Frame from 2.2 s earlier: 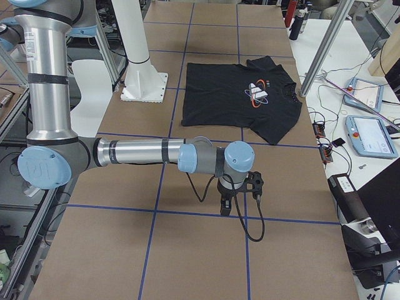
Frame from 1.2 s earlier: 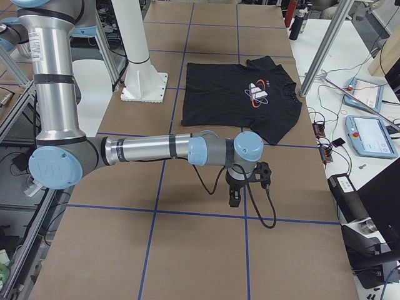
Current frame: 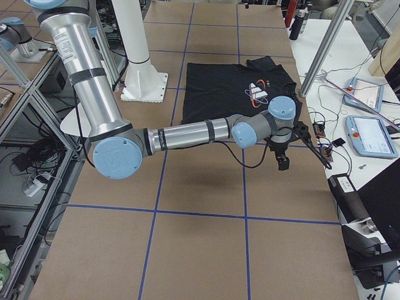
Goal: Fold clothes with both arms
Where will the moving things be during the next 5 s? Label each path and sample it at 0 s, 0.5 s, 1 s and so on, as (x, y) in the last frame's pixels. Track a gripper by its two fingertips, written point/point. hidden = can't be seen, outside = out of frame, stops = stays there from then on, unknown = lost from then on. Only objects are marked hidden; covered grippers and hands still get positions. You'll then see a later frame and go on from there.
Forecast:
robot's left gripper: (250, 5)/(246, 9) (257, 17)/(253, 21) (264, 27)/(261, 31) (265, 30)/(263, 34) stops
robot's right gripper: (272, 151)/(280, 168) (274, 137)/(279, 154) (272, 123)/(278, 138) (275, 127)/(282, 140) (271, 132)/(278, 144) (271, 136)/(277, 146) (273, 137)/(278, 146) (273, 137)/(277, 145) (273, 138)/(276, 145) stops

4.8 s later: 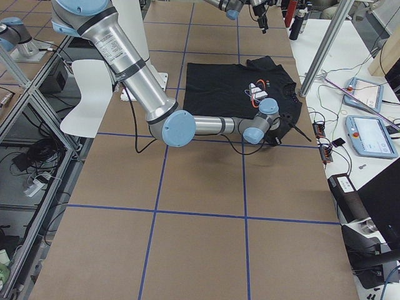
robot's left gripper: (266, 30)/(263, 34) (266, 30)/(264, 34) (266, 30)/(264, 34) (266, 30)/(263, 34) (266, 30)/(263, 34) (266, 30)/(263, 34) (266, 30)/(263, 34) (266, 30)/(264, 34) (269, 38)/(268, 42) (268, 46)/(269, 51) (268, 50)/(269, 54)
robot's right gripper: (273, 140)/(275, 144) (274, 142)/(274, 143) (275, 134)/(275, 135) (274, 116)/(274, 116) (274, 101)/(274, 101) (278, 100)/(278, 100) (279, 98)/(279, 98) (278, 88)/(279, 92) (272, 75)/(273, 88) (265, 76)/(266, 90) (261, 79)/(262, 93)

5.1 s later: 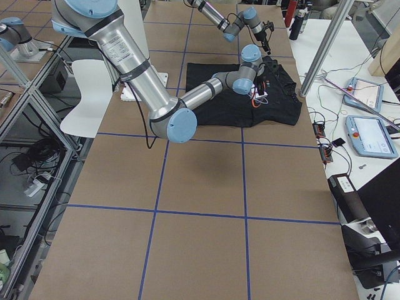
robot's left gripper: (268, 51)/(268, 54) (266, 54)/(266, 57) (266, 54)/(267, 57) (266, 55)/(266, 58) (266, 56)/(266, 58) (266, 57)/(266, 58) (267, 57)/(267, 57) (268, 56)/(268, 57) (268, 64)/(268, 64) (274, 72)/(274, 72) (276, 73)/(276, 73)

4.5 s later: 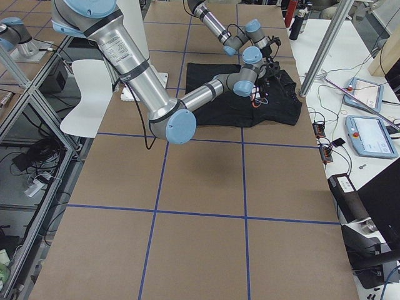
robot's left gripper: (274, 73)/(274, 73) (276, 73)/(276, 74) (274, 70)/(276, 74) (267, 66)/(269, 68) (247, 54)/(248, 55) (227, 40)/(227, 40) (222, 35)/(222, 35) stops
robot's right gripper: (262, 81)/(264, 96) (262, 83)/(264, 97) (262, 84)/(263, 98) (258, 86)/(259, 101) (243, 90)/(242, 104) (224, 95)/(222, 110) (201, 104)/(199, 118) (189, 110)/(187, 123) (186, 113)/(184, 126) (185, 116)/(184, 127) (184, 117)/(182, 127)

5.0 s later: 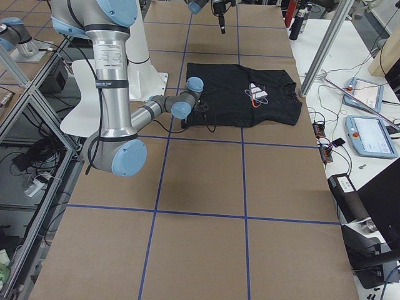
robot's left gripper: (223, 34)/(223, 34) (223, 34)/(223, 34) (223, 34)/(223, 34) (223, 34)/(223, 34) (222, 34)/(222, 34) (210, 44)/(211, 44) (197, 53)/(198, 55) (194, 56)/(195, 60) (191, 58)/(192, 62) (190, 60)/(191, 65) (187, 62)/(188, 66)
robot's right gripper: (184, 117)/(182, 127) (183, 118)/(182, 127) (182, 119)/(182, 124) (182, 120)/(182, 120) (182, 117)/(182, 118) (182, 113)/(182, 113) stops

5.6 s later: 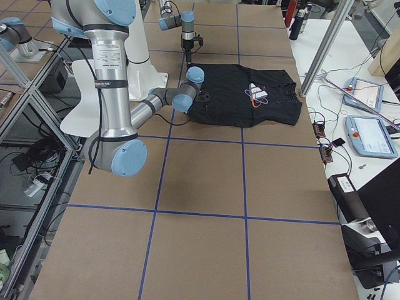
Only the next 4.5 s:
black printed T-shirt: (241, 95) (241, 95) (241, 95) (241, 95) (240, 94) (234, 93) (219, 91) (206, 89) (203, 88) (209, 90)
robot's left gripper: (187, 62)/(188, 67) (187, 63)/(188, 67) (187, 64)/(188, 67) (188, 66)/(188, 66) (188, 62)/(188, 63) (186, 56)/(186, 56) (175, 48)/(175, 48) (158, 43)/(158, 43) (157, 41)/(157, 41) (171, 36)/(171, 36)
robot's right gripper: (185, 111)/(185, 112) (184, 111)/(184, 112) (185, 111)/(185, 112) (185, 111)/(184, 112) (185, 109)/(185, 110) (177, 105)/(177, 105) (165, 102)/(165, 102) (154, 100)/(154, 100) (154, 100)/(154, 100) (168, 100)/(168, 101)

